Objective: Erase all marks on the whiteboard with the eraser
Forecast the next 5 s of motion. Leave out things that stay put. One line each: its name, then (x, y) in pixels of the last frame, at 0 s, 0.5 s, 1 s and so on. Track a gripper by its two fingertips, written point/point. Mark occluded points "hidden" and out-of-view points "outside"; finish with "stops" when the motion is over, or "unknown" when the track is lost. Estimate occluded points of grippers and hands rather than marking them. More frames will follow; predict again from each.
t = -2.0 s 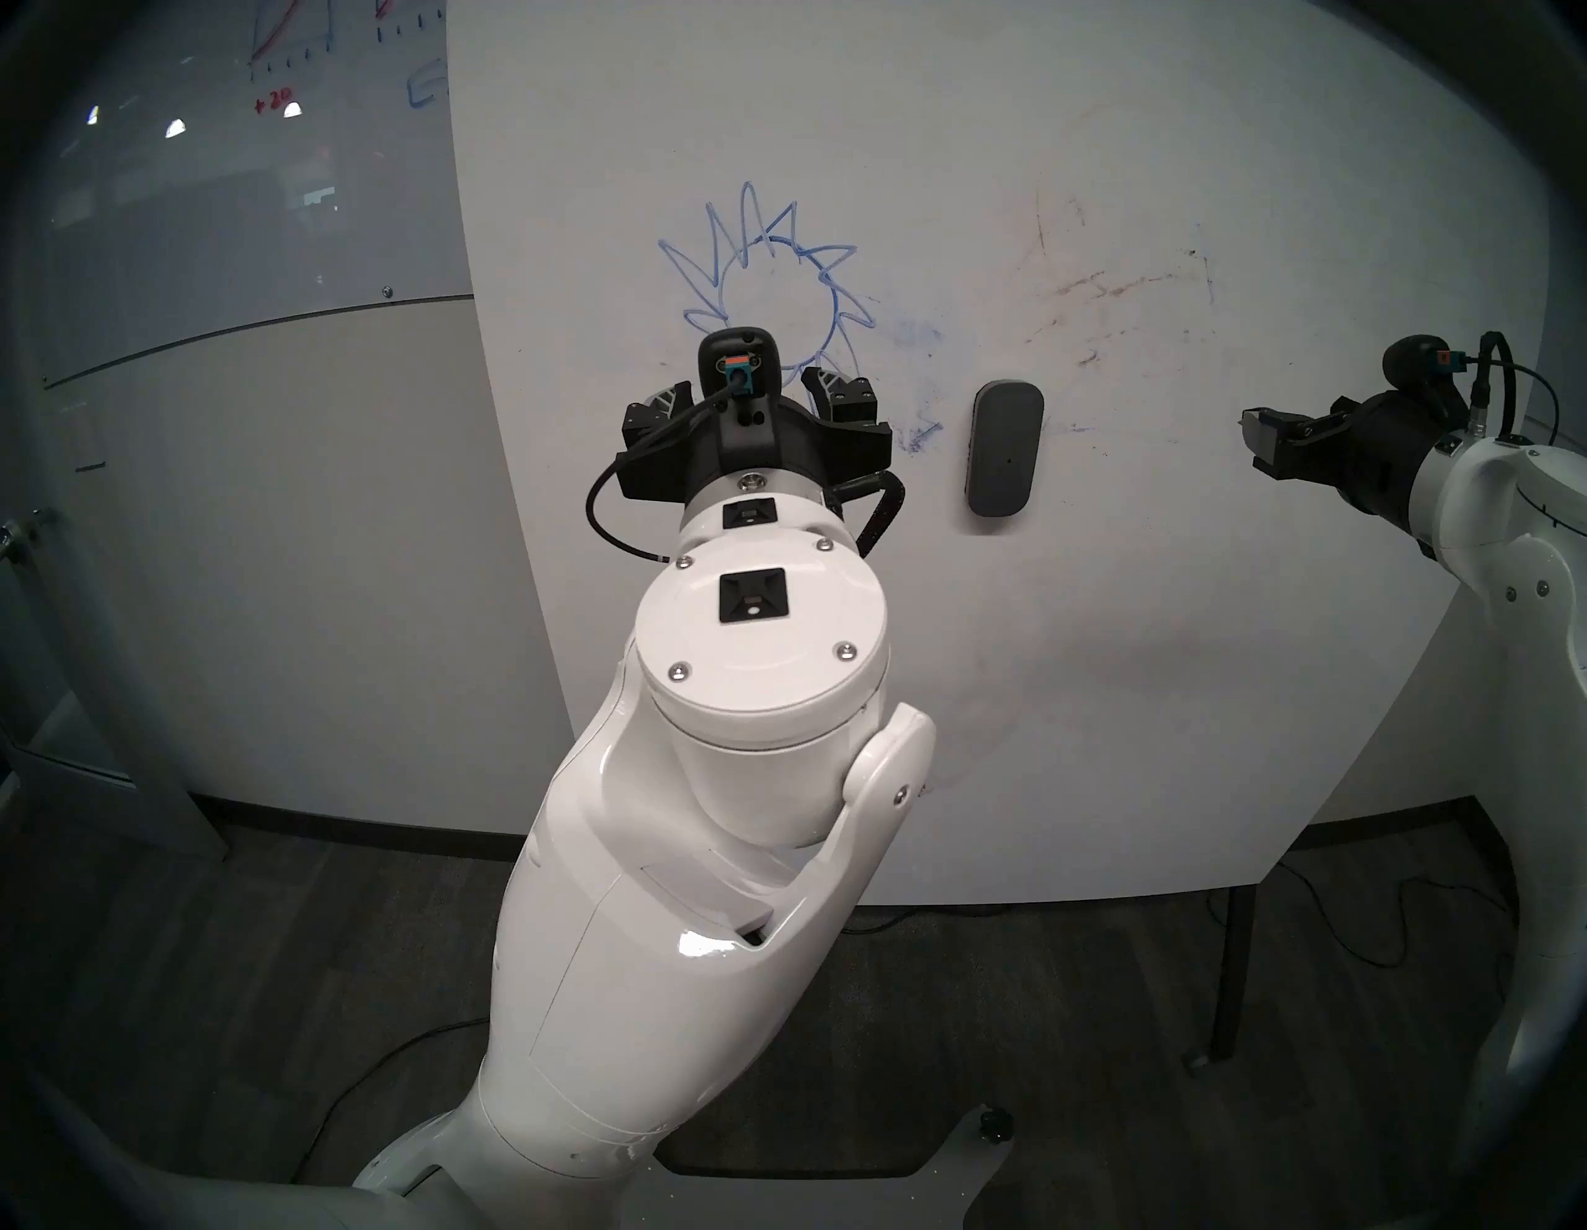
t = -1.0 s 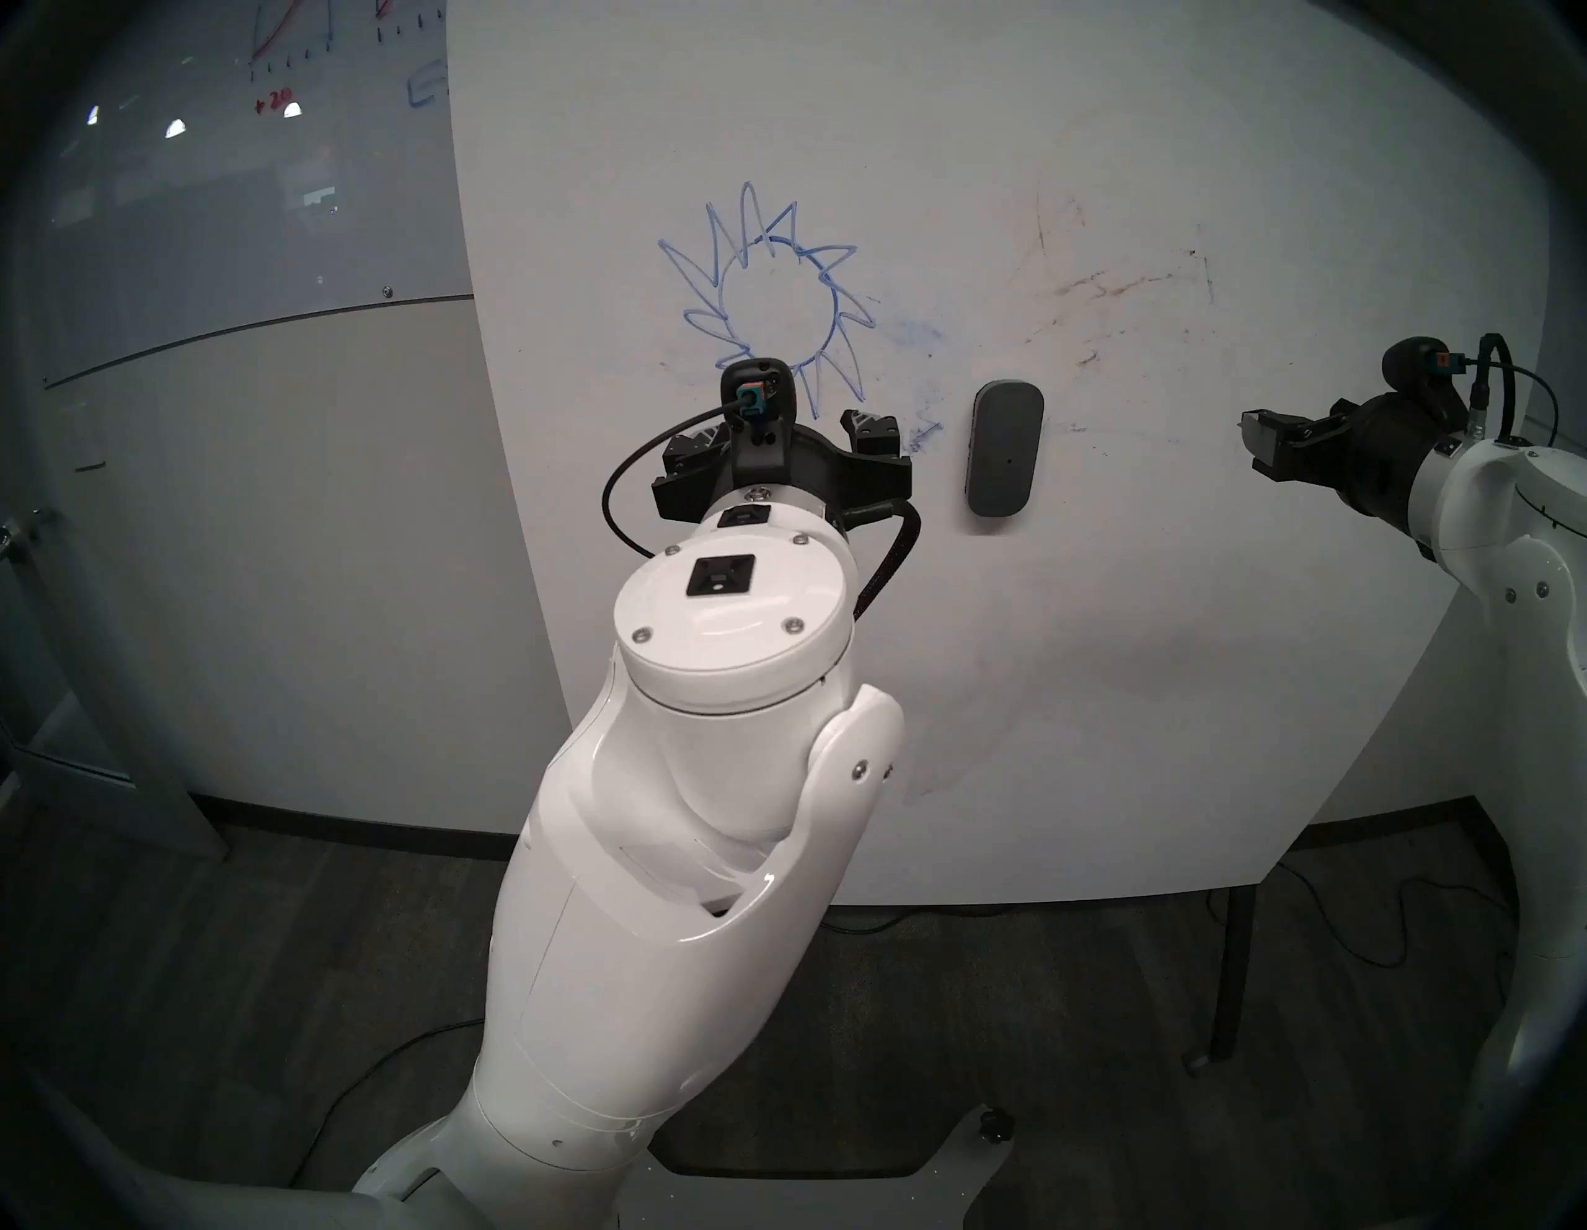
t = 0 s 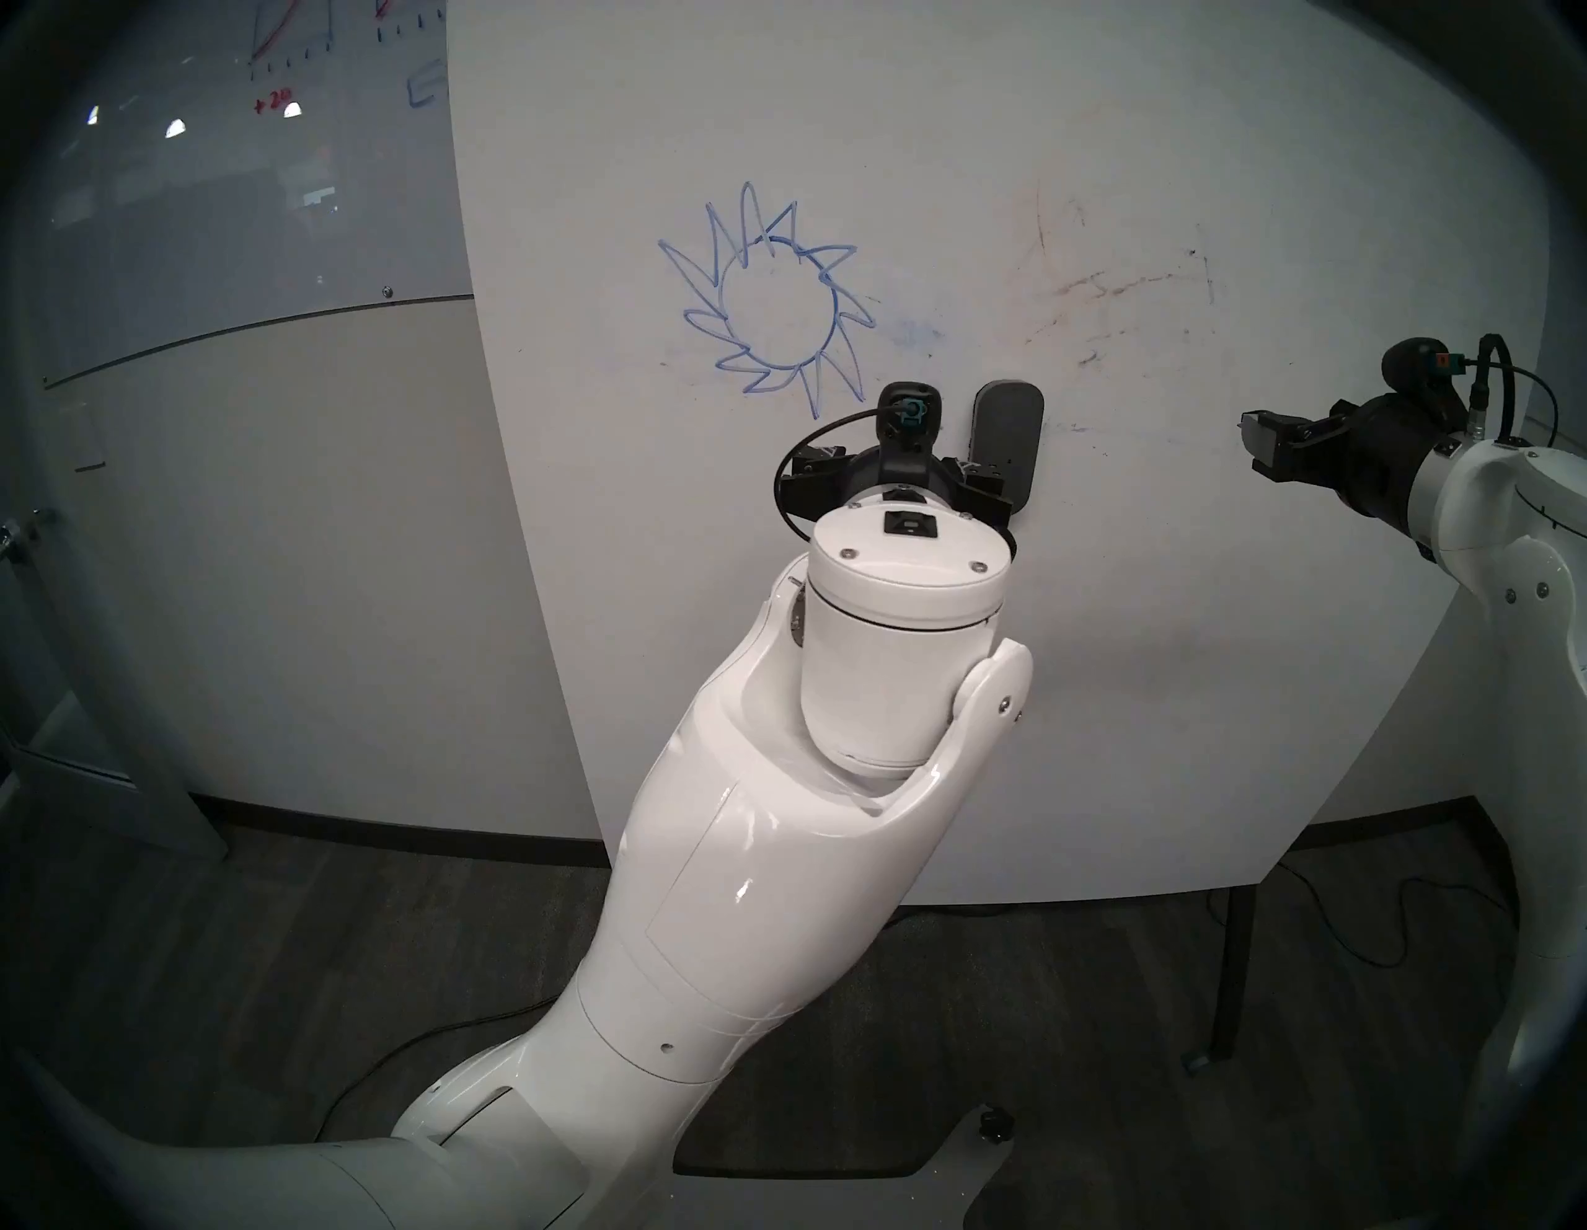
robot's left gripper: (849, 446)/(949, 456) (890, 445)/(988, 454) (905, 448)/(1000, 453) (948, 445)/(1041, 450) (957, 439)/(1048, 444) (953, 427)/(1043, 429) (947, 437)/(1035, 439) stops

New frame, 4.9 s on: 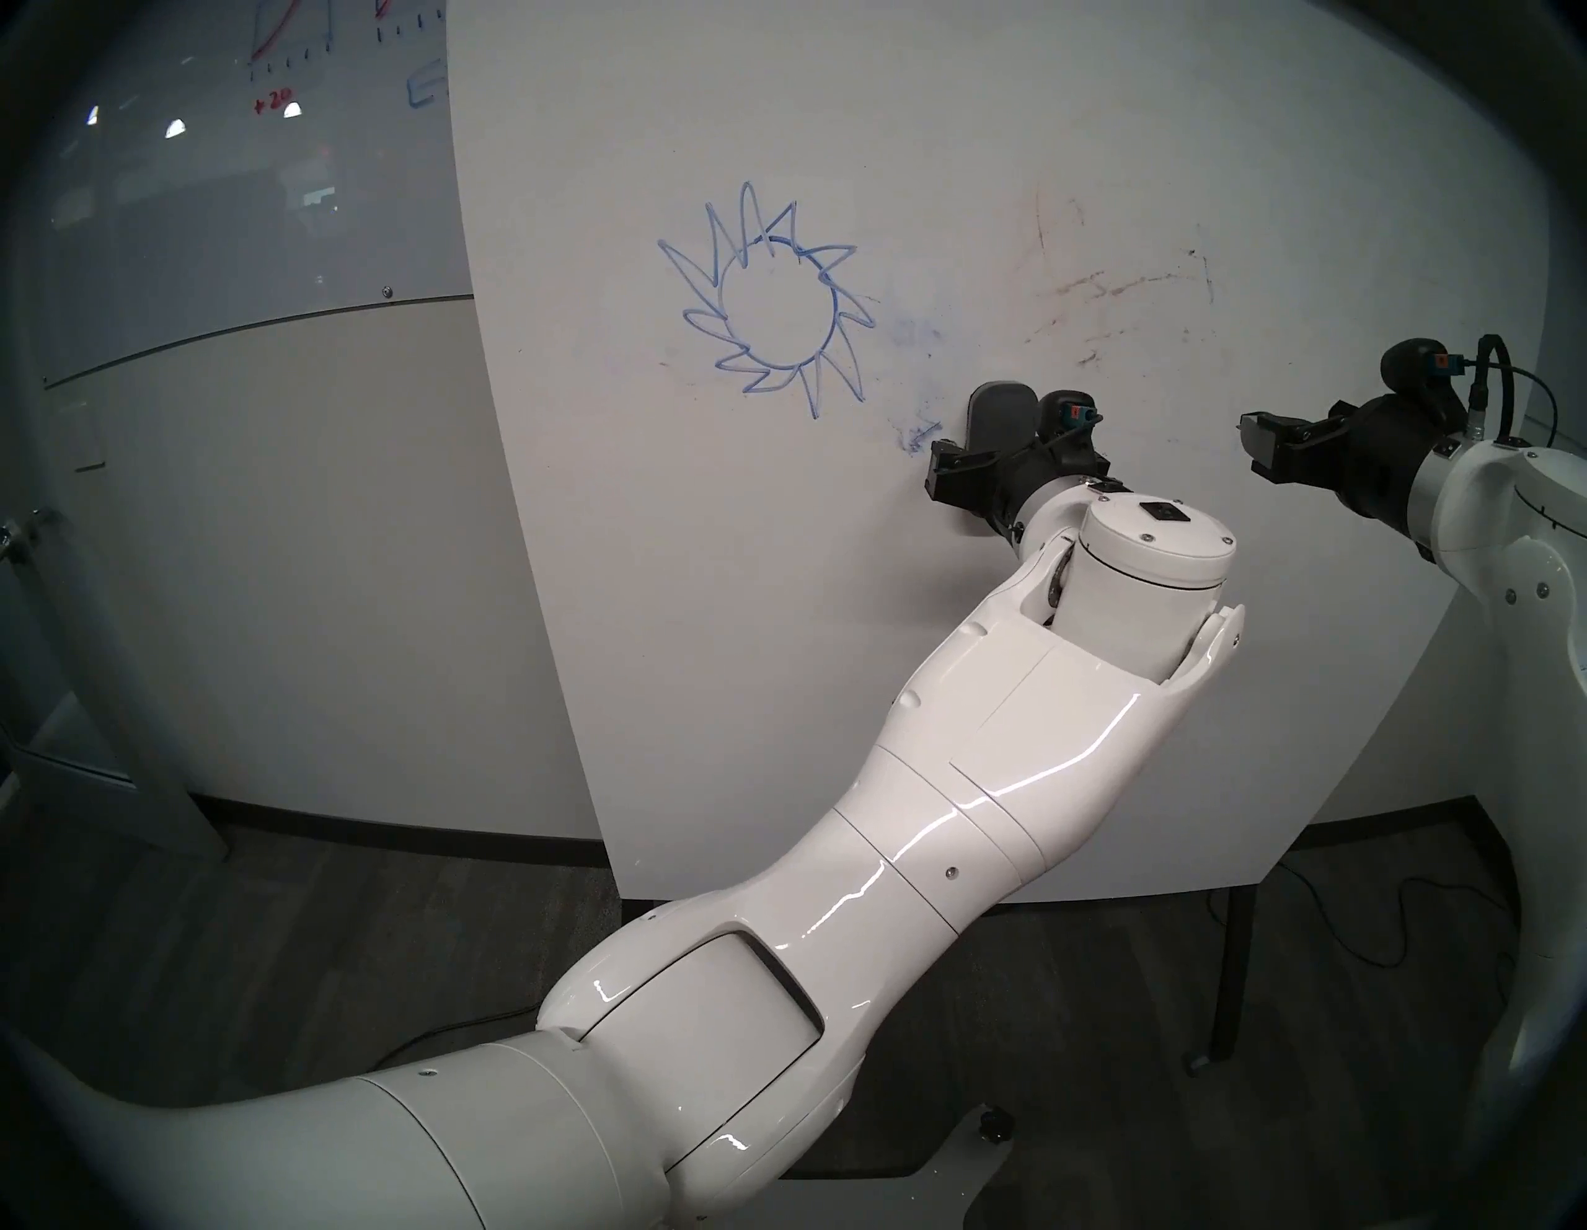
robot's left gripper: (952, 438)/(1036, 442) (949, 431)/(1033, 435) (968, 421)/(1056, 420) (966, 419)/(1057, 412) (968, 436)/(1058, 429) (958, 446)/(1047, 436) (952, 445)/(1041, 435) (947, 449)/(1036, 436) (951, 449)/(1040, 440) (950, 450)/(1039, 440) (935, 447)/(1023, 434)

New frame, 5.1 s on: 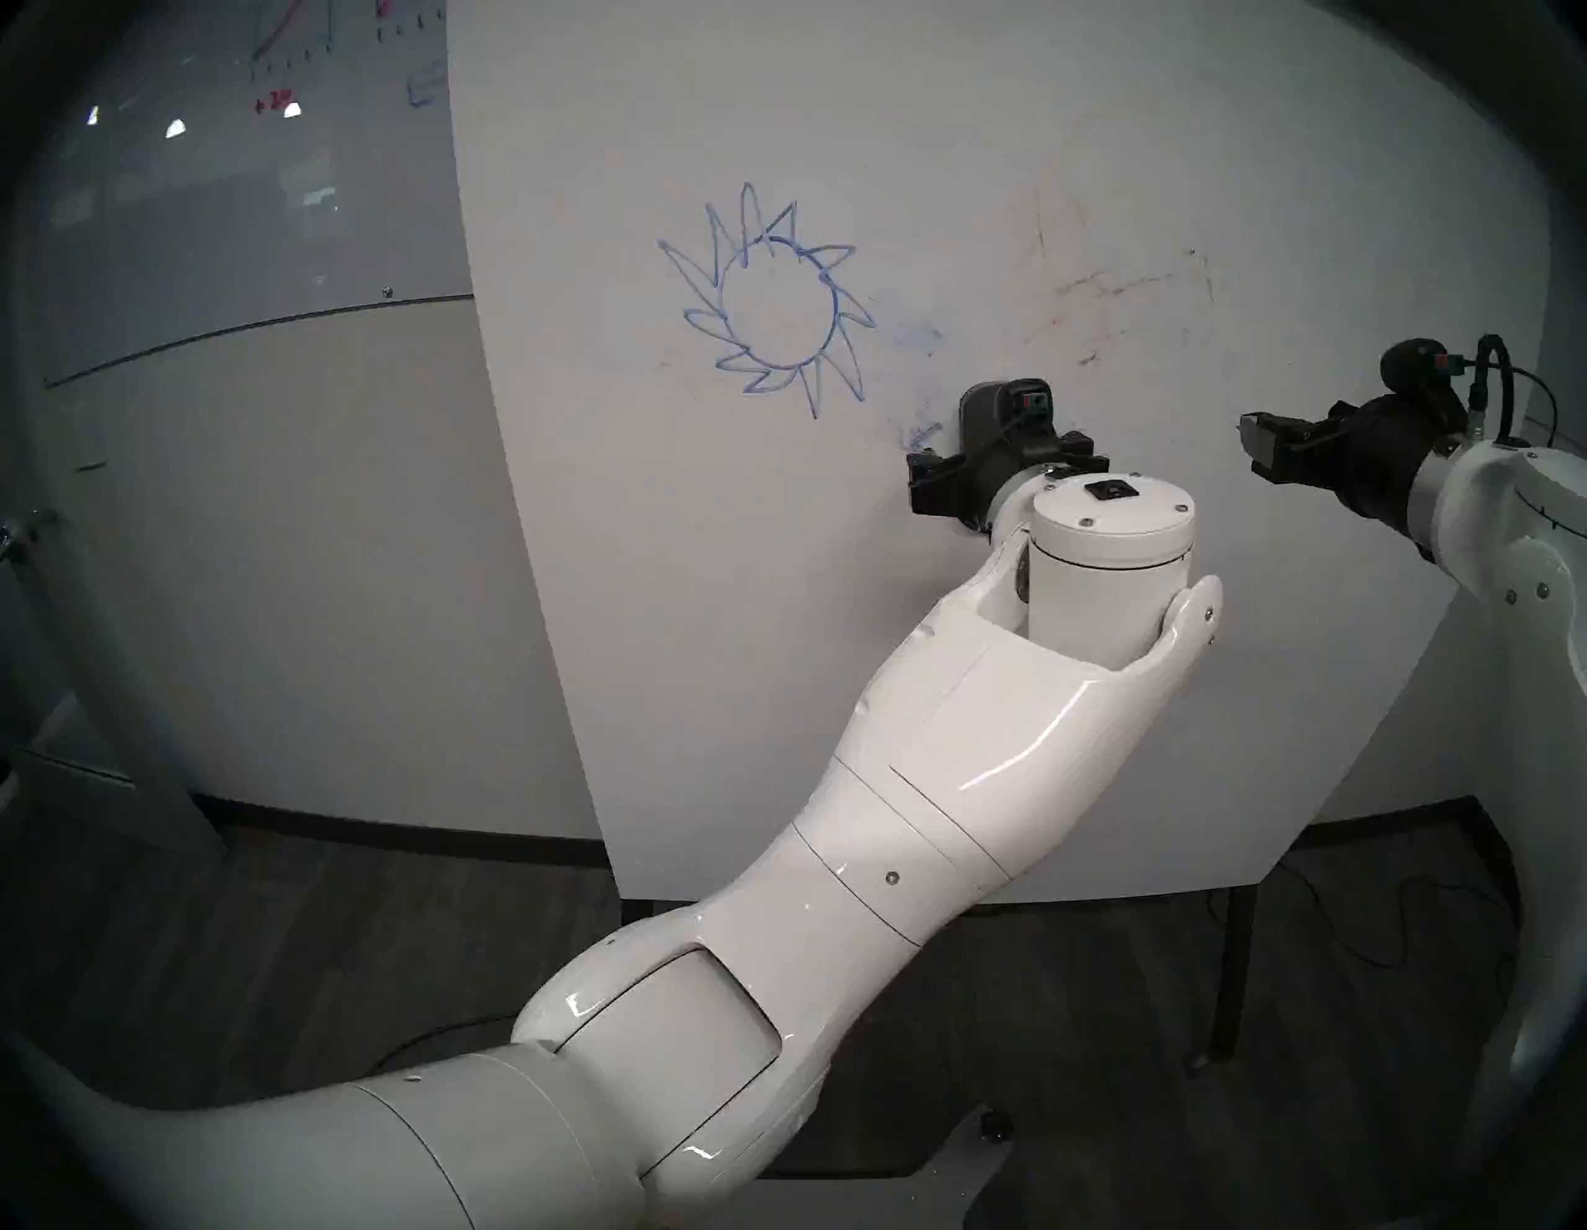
dark gray whiteboard eraser: (989, 451) (989, 451) (989, 451) (989, 451) (988, 451) (980, 449) (947, 436) (898, 415) (856, 391) (821, 365) hidden
robot's left gripper: (936, 446)/(1024, 433) (951, 447)/(1040, 437) (957, 452)/(1045, 445) (946, 449)/(1032, 439) (948, 447)/(1035, 437) (961, 445)/(1024, 438) (939, 432)/(990, 425) (878, 405)/(928, 395) (852, 396)/(903, 385) (809, 364)/(861, 352) (785, 332)/(837, 318)

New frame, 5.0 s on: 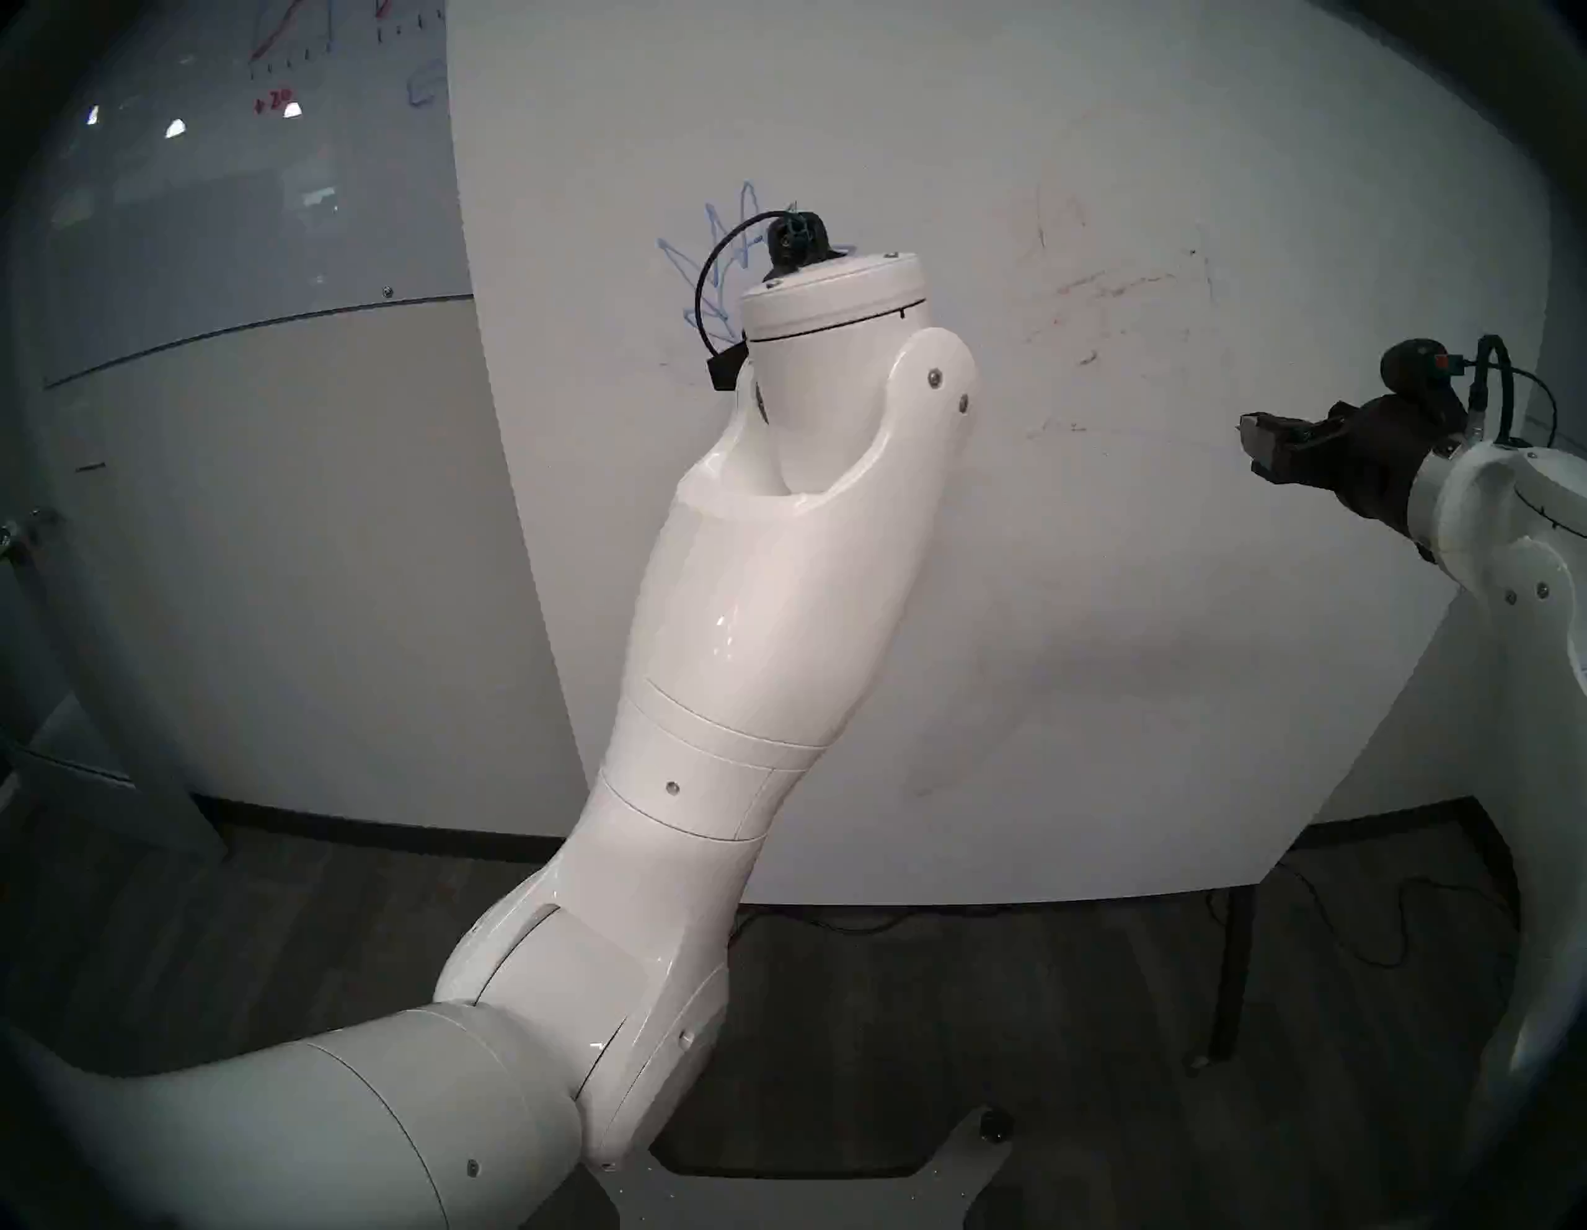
robot's left gripper: (785, 332)/(837, 318) (784, 328)/(836, 313) (780, 289)/(833, 273) (767, 233)/(821, 215) (760, 188)/(816, 171) (739, 176)/(796, 156) (720, 232)/(773, 210) (708, 259)/(756, 229) (707, 262)/(753, 229) (766, 299)/(815, 269) (773, 313)/(822, 282)

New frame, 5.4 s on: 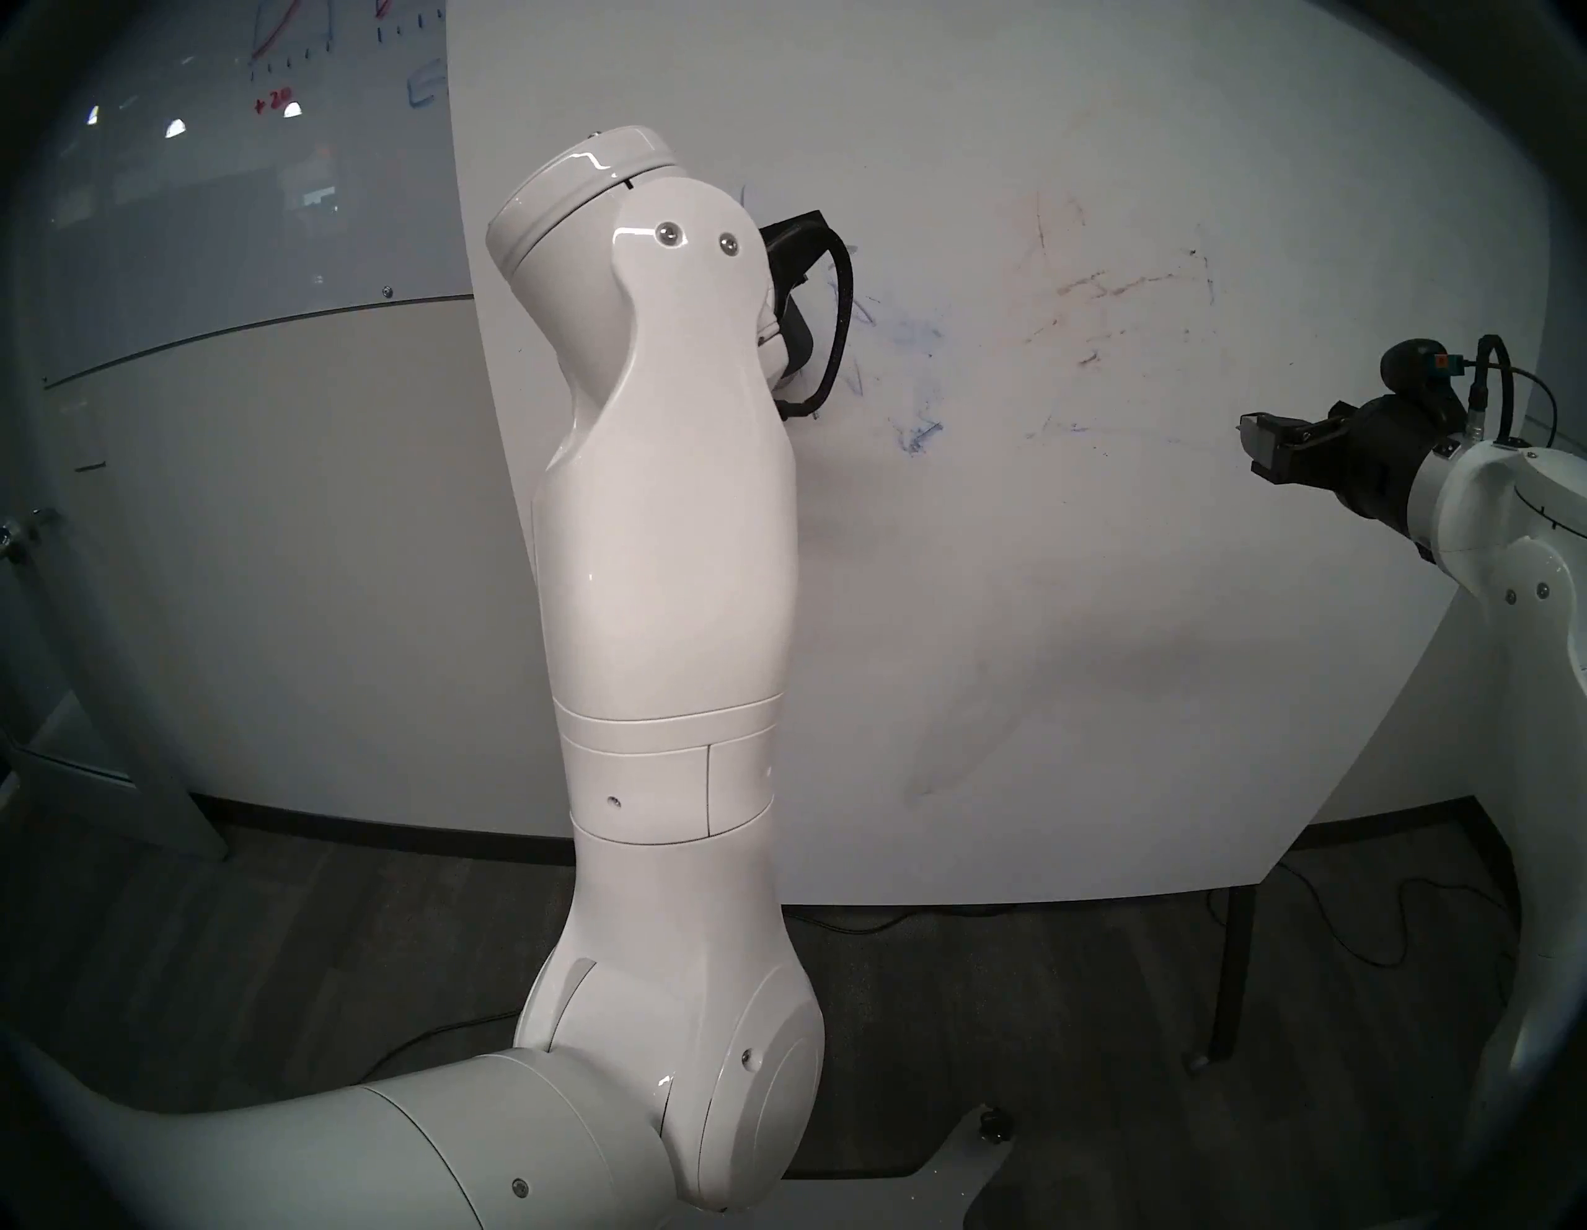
robot's left gripper: (730, 298)/(777, 265) (688, 253)/(742, 225) (661, 217)/(715, 194) (659, 148)/(716, 130) (672, 123)/(731, 108) (671, 172)/(729, 165) (666, 229)/(721, 220) (691, 283)/(744, 269) (713, 356)/(763, 339) (710, 410)/(757, 388) (697, 390)/(740, 363)

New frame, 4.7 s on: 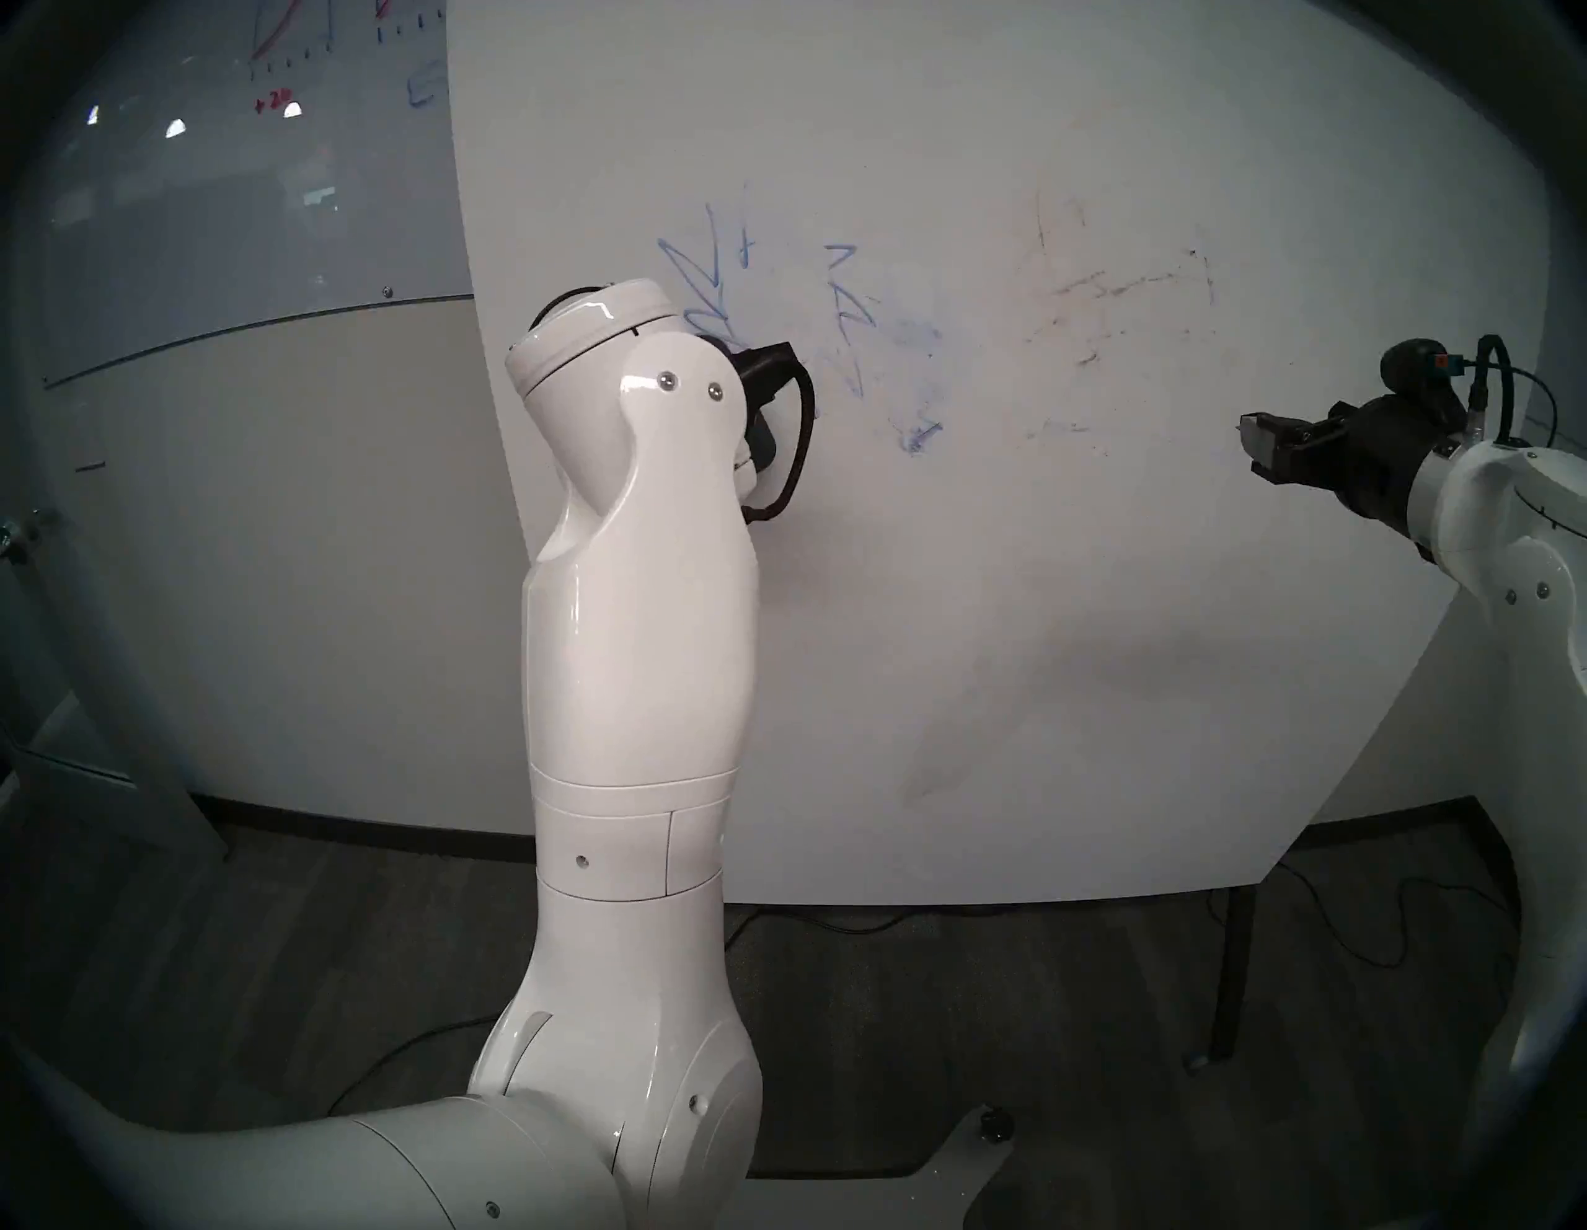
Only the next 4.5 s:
robot's left gripper: (699, 405)/(744, 381) (699, 384)/(742, 357) (711, 345)/(757, 321) (714, 299)/(762, 274) (697, 248)/(746, 222) (657, 223)/(706, 195) (631, 225)/(681, 196) (652, 242)/(698, 212) (666, 237)/(712, 209) (699, 244)/(747, 219)

